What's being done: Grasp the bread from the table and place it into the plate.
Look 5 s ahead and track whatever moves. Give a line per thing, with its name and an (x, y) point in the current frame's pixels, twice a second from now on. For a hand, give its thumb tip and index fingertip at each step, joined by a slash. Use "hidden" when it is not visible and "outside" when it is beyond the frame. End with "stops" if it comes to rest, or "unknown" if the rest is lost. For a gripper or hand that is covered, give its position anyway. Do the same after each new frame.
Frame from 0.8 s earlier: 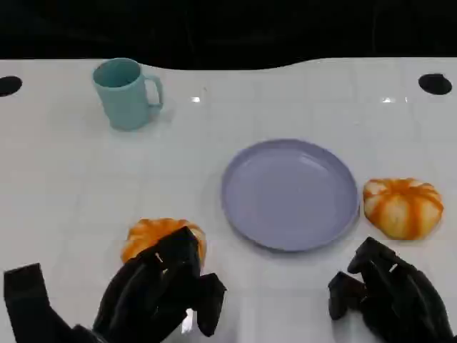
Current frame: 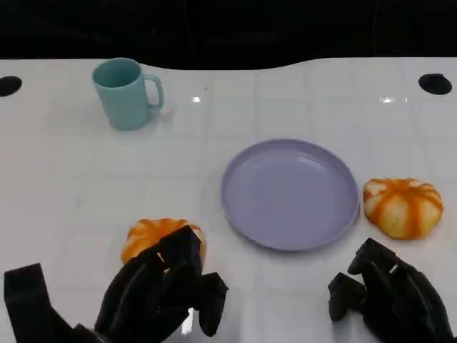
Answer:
orange-striped bread roll: (164, 254) (164, 254) (164, 254) (164, 254) (166, 246) (166, 213) (208, 169) (257, 158) (277, 170) (284, 187) (291, 199)
left robot hand: (210, 334)/(196, 249) (189, 326)/(196, 238) (168, 318)/(195, 227) (161, 301)/(190, 224) (170, 279)/(186, 223) (180, 241)/(182, 192) (222, 197)/(223, 147) (268, 185)/(274, 135) (278, 195)/(288, 144) (271, 207)/(286, 153) (262, 225)/(277, 169)

